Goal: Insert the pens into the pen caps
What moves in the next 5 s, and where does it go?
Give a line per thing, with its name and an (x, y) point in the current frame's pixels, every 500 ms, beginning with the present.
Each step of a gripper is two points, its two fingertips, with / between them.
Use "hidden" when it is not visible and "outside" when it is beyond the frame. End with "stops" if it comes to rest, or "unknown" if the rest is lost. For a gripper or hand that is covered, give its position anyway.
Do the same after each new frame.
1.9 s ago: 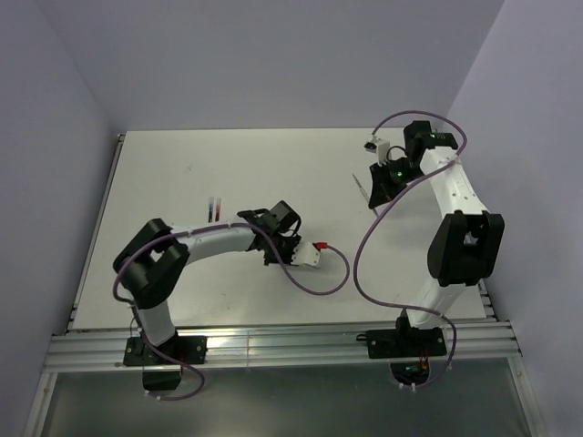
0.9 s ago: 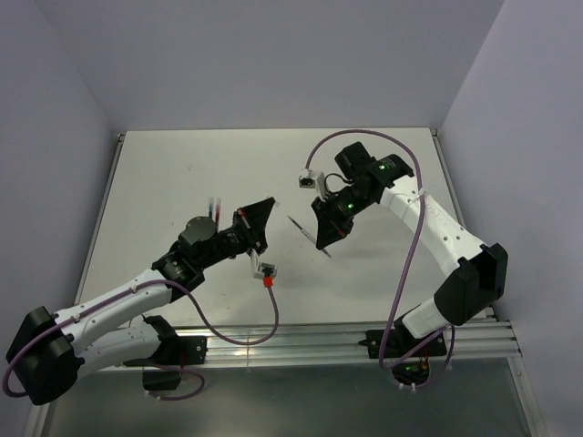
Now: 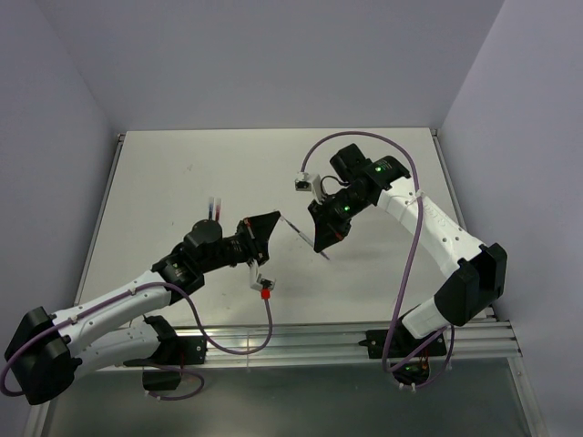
slim white and purple pen: (307, 239) (306, 239) (306, 239) (305, 237) (303, 232) (301, 229) (297, 226) (298, 226) (298, 226) (299, 222) (300, 183)
clear pen cap: (280, 215) (281, 216) (281, 216) (281, 215) (281, 212) (281, 209) (277, 207) (278, 206) (278, 206) (278, 201) (283, 158)
robot's left gripper: (279, 215)/(279, 215) (281, 215)/(281, 215) (281, 216)/(281, 216) (281, 215)/(281, 215) (284, 215)/(283, 216) (287, 212)/(283, 216) (290, 214)/(287, 217) (292, 218)/(292, 218) (293, 219)/(293, 219) (295, 216)/(292, 219) (285, 215)/(279, 227)
robot's right gripper: (316, 249)/(316, 249) (316, 250)/(316, 250) (316, 249)/(316, 249) (315, 248)/(315, 248) (313, 244)/(313, 244) (310, 239)/(310, 239) (307, 237)/(307, 237) (305, 238)/(306, 237) (300, 245)/(302, 241) (299, 244)/(300, 243) (294, 212)/(294, 210)

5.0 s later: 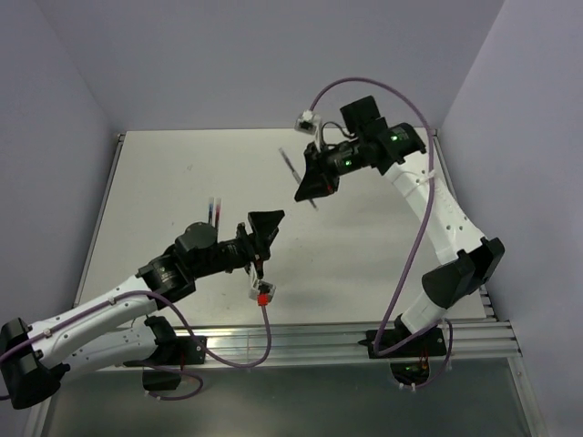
slim white and purple pen: (300, 180) (308, 160) (298, 175) (299, 177) (299, 179) (301, 183) (304, 192) (304, 189) (295, 178) (292, 169) (291, 168)
clear pen cap: (283, 155) (297, 134) (285, 148) (287, 150) (286, 152) (288, 156) (289, 164) (290, 161) (284, 150) (282, 140) (282, 138)
robot's left gripper: (283, 213)/(279, 229) (261, 150)/(275, 171) (274, 132)/(281, 143) (290, 137)/(294, 143) (293, 142)/(293, 143) (294, 148)/(294, 148) (294, 156)/(294, 156) (295, 150)/(295, 150) (286, 137)/(288, 140) (287, 137)/(290, 141) (292, 148)/(292, 148)
robot's right gripper: (295, 198)/(296, 196) (299, 175)/(300, 174) (291, 193)/(292, 192) (291, 196)/(291, 194) (291, 198)/(292, 196) (295, 201)/(296, 200) (297, 207)/(298, 206) (298, 205)/(299, 203) (285, 191)/(285, 189) (283, 189)/(284, 187) (283, 183)/(283, 181)

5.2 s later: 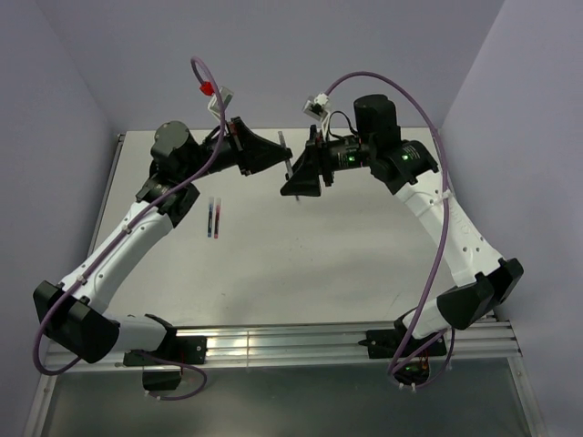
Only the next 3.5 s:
slim white and purple pen: (290, 168) (257, 188) (224, 210) (225, 213) (227, 215) (229, 217) (226, 217) (223, 217)
clear pen cap: (281, 139) (253, 165) (225, 193) (226, 195) (228, 198) (229, 199) (227, 199) (224, 198)
robot's left gripper: (289, 151)/(290, 151) (238, 178)/(238, 178) (225, 201)/(225, 201) (227, 205)/(227, 205) (226, 206)/(229, 206) (228, 206)/(232, 206) (222, 156)/(248, 159) (211, 159)/(240, 169)
robot's right gripper: (281, 190)/(286, 176) (308, 199)/(321, 184) (311, 208)/(326, 193) (311, 208)/(326, 193) (311, 209)/(326, 194) (312, 210)/(327, 195) (328, 186)/(348, 171) (354, 198)/(377, 186)

